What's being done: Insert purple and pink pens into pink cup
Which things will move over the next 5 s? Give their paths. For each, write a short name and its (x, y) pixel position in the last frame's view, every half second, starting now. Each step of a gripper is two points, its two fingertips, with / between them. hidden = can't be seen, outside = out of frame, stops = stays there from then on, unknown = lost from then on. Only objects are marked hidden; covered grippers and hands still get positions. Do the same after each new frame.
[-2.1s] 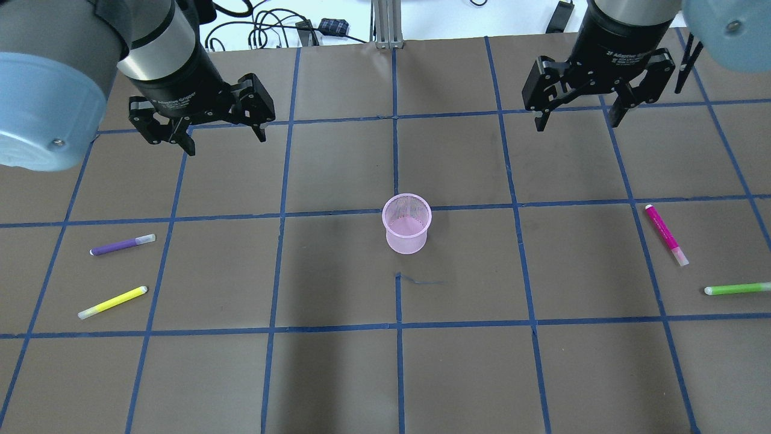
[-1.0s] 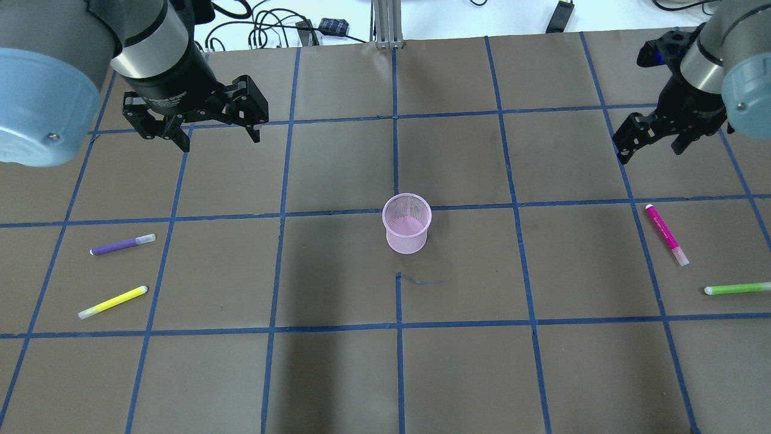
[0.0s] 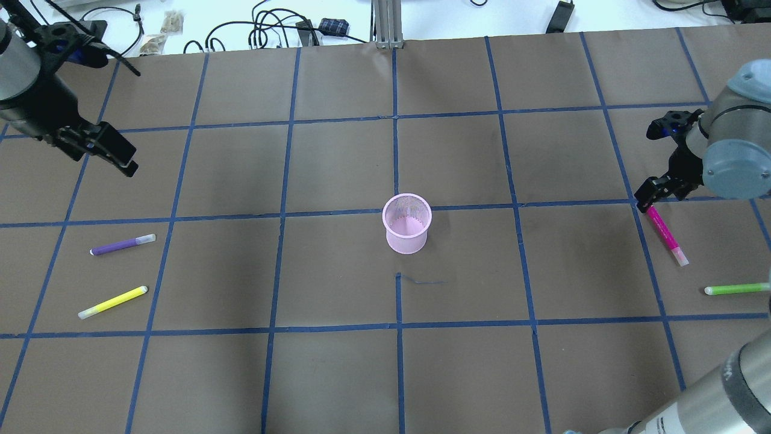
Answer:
pink pen: (666, 235) (668, 235) (674, 234) (677, 216) (603, 179) (495, 141) (416, 182) (394, 199) (405, 202) (408, 208) (401, 217)
purple pen: (123, 245) (123, 245) (123, 245) (123, 245) (123, 245) (123, 245) (123, 245) (123, 245) (122, 245) (118, 234) (109, 210)
robot's left gripper: (85, 158)/(134, 172) (60, 177)/(94, 197) (56, 187)/(76, 213) (70, 201)/(74, 236) (95, 209)/(93, 247) (103, 220)/(101, 257) (114, 229)/(110, 265) (115, 233)/(111, 264) (119, 245)/(117, 254) (113, 242)/(112, 245) (101, 212)/(100, 215)
robot's right gripper: (642, 206)/(680, 194) (649, 212)/(674, 204) (655, 211)/(667, 207) (661, 199)/(669, 197) (613, 130)/(621, 127) (473, 107)/(481, 103) (372, 136)/(381, 132) (375, 154)/(384, 150) (386, 164)/(394, 160) (403, 170)/(421, 162) (403, 127)/(448, 111)

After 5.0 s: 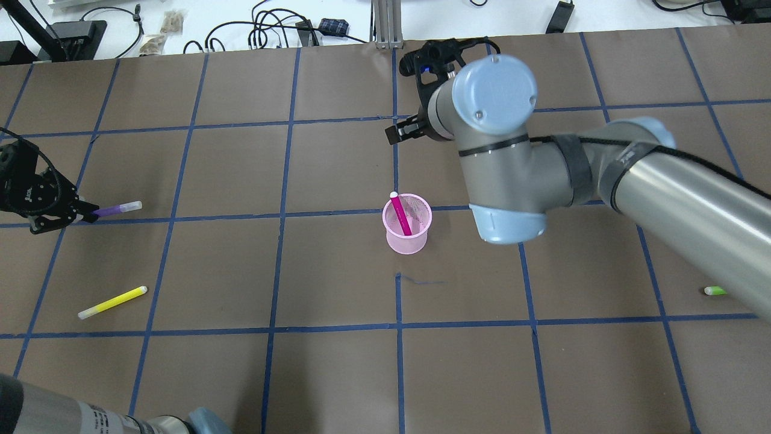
purple pen: (108, 211) (128, 178) (178, 155) (235, 147) (294, 151) (366, 167) (407, 179) (413, 197) (413, 213) (412, 224) (412, 224)
robot's left gripper: (100, 213)/(100, 216) (117, 183)/(117, 186) (168, 160)/(170, 163) (230, 156)/(233, 157) (292, 159)/(296, 157) (374, 173)/(377, 169) (415, 185)/(417, 180) (420, 196)/(421, 192) (415, 206)/(424, 184) (401, 201)/(421, 153) (356, 149)/(386, 98)
robot's right gripper: (403, 130)/(448, 114) (444, 94)/(497, 78) (496, 125)/(556, 111) (537, 121)/(596, 107) (546, 129)/(605, 113) (546, 135)/(606, 122) (547, 125)/(612, 122) stops

